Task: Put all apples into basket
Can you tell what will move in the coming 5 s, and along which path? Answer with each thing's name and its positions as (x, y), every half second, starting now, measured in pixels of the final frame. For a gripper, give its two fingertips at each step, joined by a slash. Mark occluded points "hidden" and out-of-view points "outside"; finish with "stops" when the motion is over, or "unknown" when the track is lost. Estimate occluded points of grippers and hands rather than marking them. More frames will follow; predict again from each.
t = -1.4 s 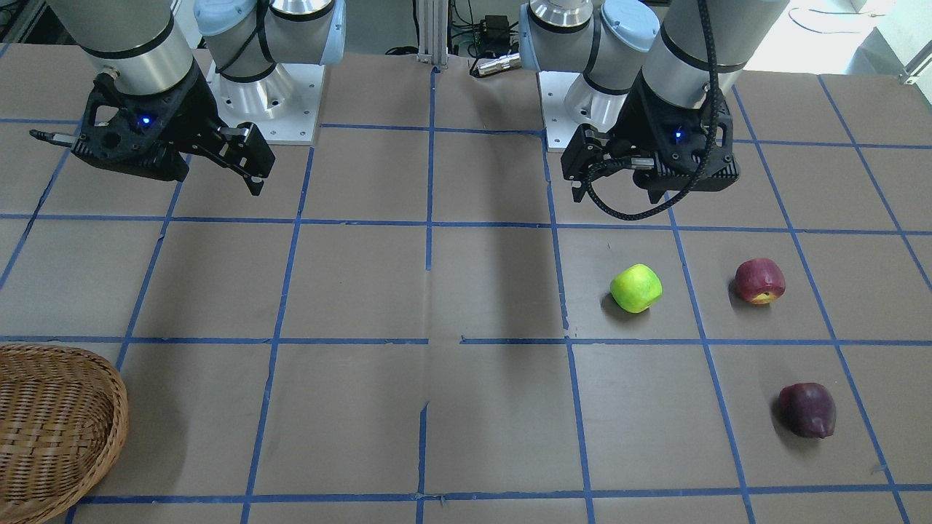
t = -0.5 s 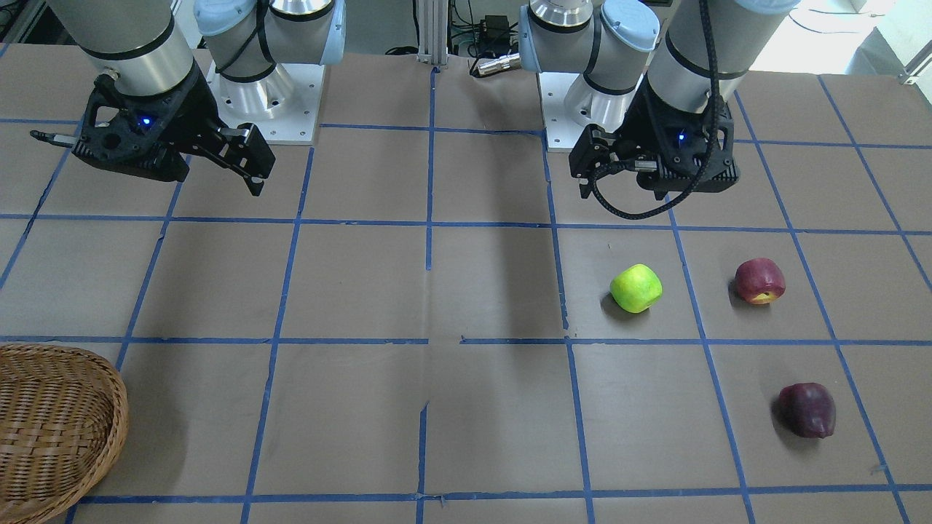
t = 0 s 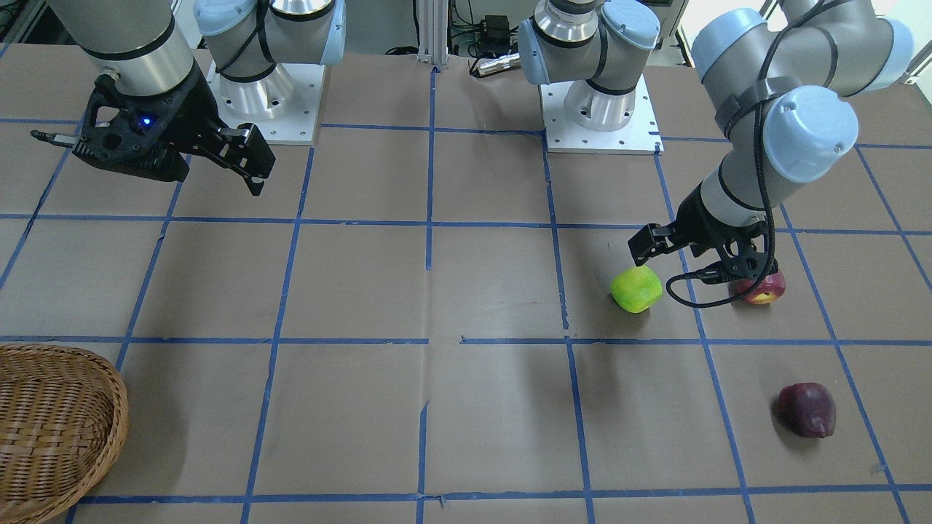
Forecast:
green apple: (636, 288) (636, 289) (636, 290) (616, 294) (541, 303) (466, 313) (431, 318) (428, 321) stops
robot's left gripper: (688, 251)/(636, 259) (667, 275)/(622, 285) (657, 286)/(614, 296) (648, 291)/(610, 299) (556, 298)/(519, 316) (459, 305)/(421, 327) (453, 305)/(410, 329) (487, 306)/(442, 328) (599, 286)/(547, 297) (720, 264)/(664, 263) (785, 277)/(733, 267)
robot's right gripper: (259, 191)/(192, 179) (260, 191)/(193, 179) (260, 191)/(193, 179) (260, 192)/(193, 179) (247, 197)/(181, 183) (195, 197)/(133, 178) (195, 209)/(134, 191) (240, 240)/(174, 230) (341, 271)/(276, 274) (414, 290)/(355, 301) (444, 300)/(391, 315)

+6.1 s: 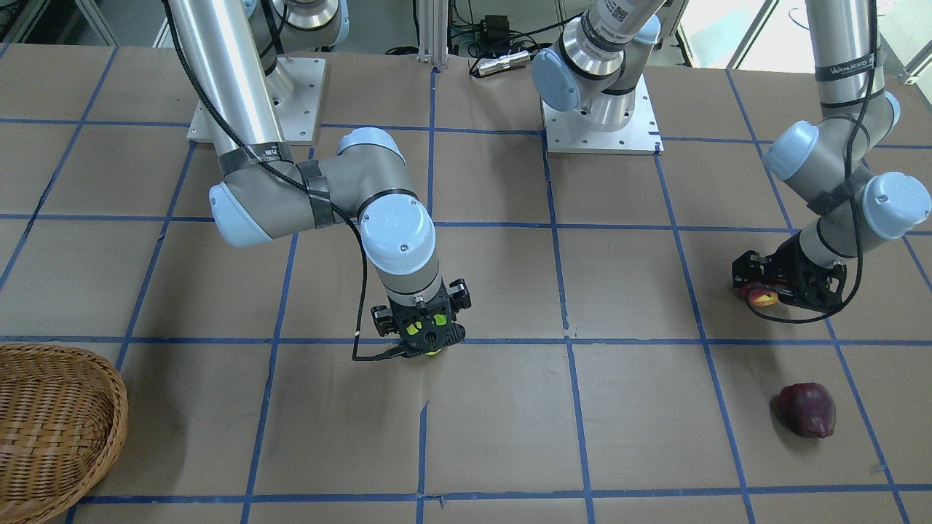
red apple: (759, 284) (693, 291) (626, 299) (558, 307) (483, 318) (434, 323) stops
robot's left gripper: (774, 293)/(733, 283) (750, 297)/(712, 291) (679, 300)/(640, 299) (563, 304)/(524, 312) (464, 319)/(429, 331) (450, 319)/(408, 335) (479, 323)/(434, 343) (589, 323)/(539, 334) (718, 334)/(664, 333) (833, 371)/(771, 364) (871, 401)/(809, 393)
robot's right gripper: (450, 313)/(405, 328) (393, 310)/(340, 320) (138, 348)/(76, 347) outside outside outside outside (188, 353)/(122, 355) (382, 317)/(320, 322) (445, 301)/(391, 313) (453, 299)/(402, 312)

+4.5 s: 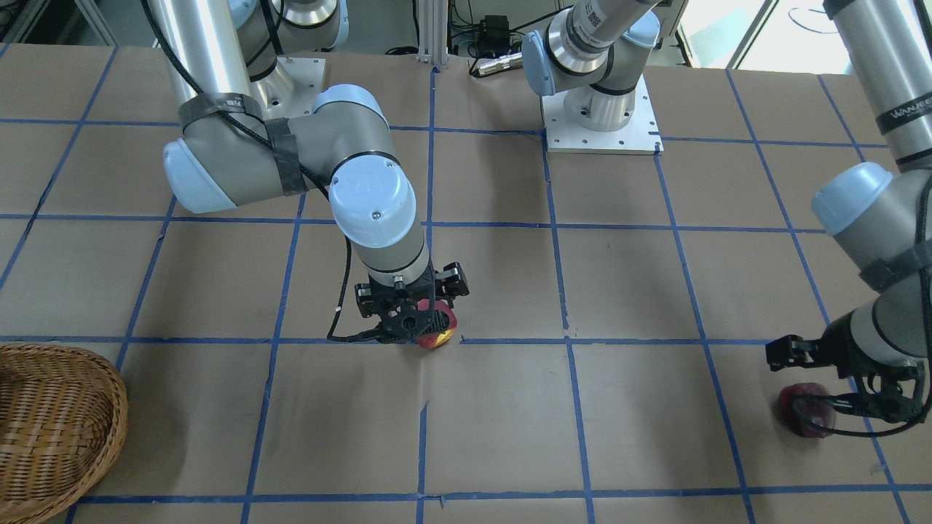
red apple: (433, 323) (431, 322) (420, 324) (317, 354) (213, 383) (119, 405) (43, 413) (1, 420) (1, 426) stops
dark purple apple: (805, 410) (805, 410) (806, 410) (808, 410) (811, 409) (790, 400) (729, 377) (643, 359) (527, 349) (467, 343) (454, 341)
robot's left gripper: (833, 371)/(771, 364) (871, 401)/(809, 393) (853, 412)/(795, 403) (840, 411)/(786, 402) (834, 409)/(783, 402) (822, 406)/(780, 399) (765, 378)/(724, 375) (661, 341)/(619, 348) (547, 335)/(506, 349) (462, 327)/(423, 341) (461, 319)/(411, 333)
robot's right gripper: (445, 301)/(391, 313) (453, 299)/(402, 312) (456, 307)/(407, 320) (452, 321)/(410, 333) (370, 355)/(317, 360) (126, 396)/(68, 390) (22, 410)/outside (16, 424)/outside (9, 414)/outside (23, 371)/outside (108, 369)/(33, 365)

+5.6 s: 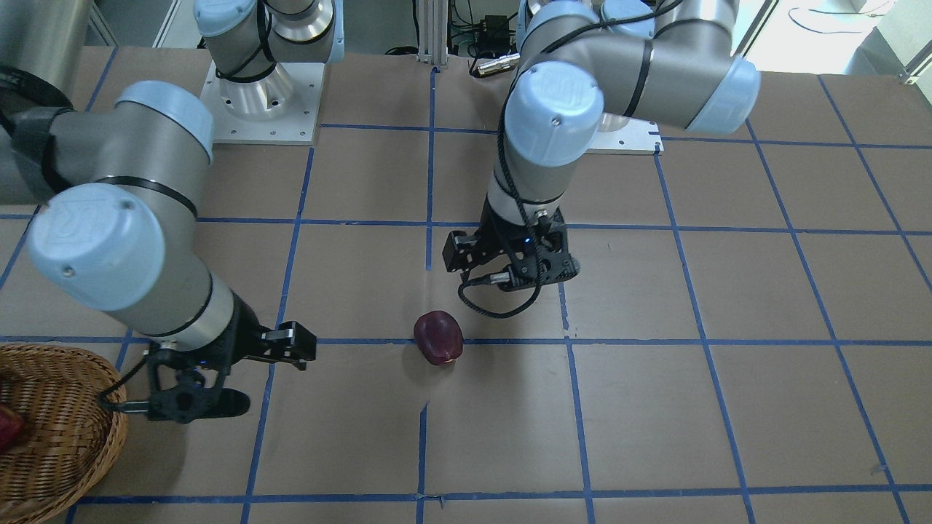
dark purple apple: (438, 338) (438, 338) (439, 340) (440, 343) (390, 356) (322, 372) (254, 389) (184, 403) (113, 417) (42, 431) (42, 438)
robot's left gripper: (524, 264)/(465, 275) (616, 185)/(549, 185) (641, 169)/(572, 167) (655, 173)/(584, 167) (661, 180)/(590, 174) (670, 184)/(598, 178) stops
robot's right gripper: (296, 359)/(227, 363) (425, 345)/(365, 357) (466, 329)/(411, 343) (461, 326)/(409, 336) (460, 324)/(411, 332) (455, 337)/(410, 344) (305, 372)/(250, 367) (122, 404)/(64, 396) (68, 423)/(11, 417) (74, 422)/(9, 414) (70, 387)/(1, 374)

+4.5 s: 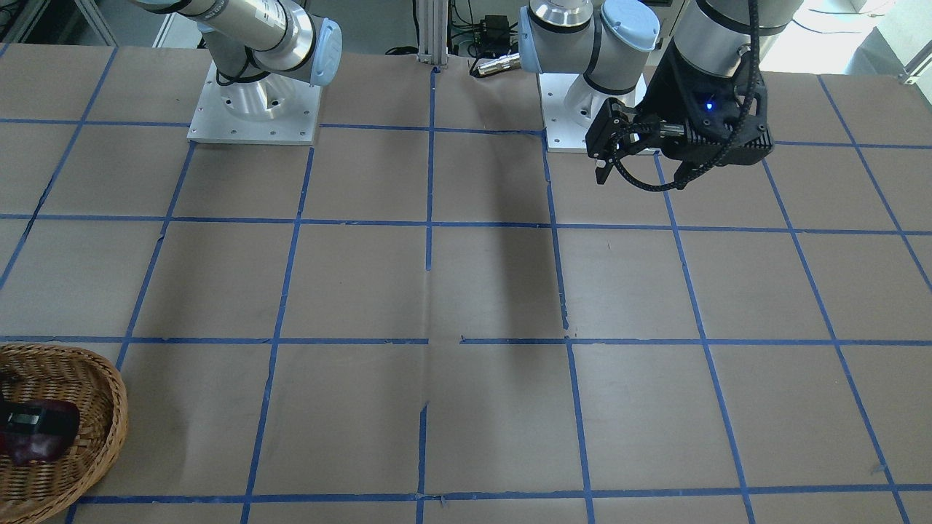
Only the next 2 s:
robot's right gripper: (74, 422)/(9, 414) (70, 387)/(1, 374) (194, 270)/(119, 260) (265, 188)/(192, 186) (243, 175)/(171, 172)

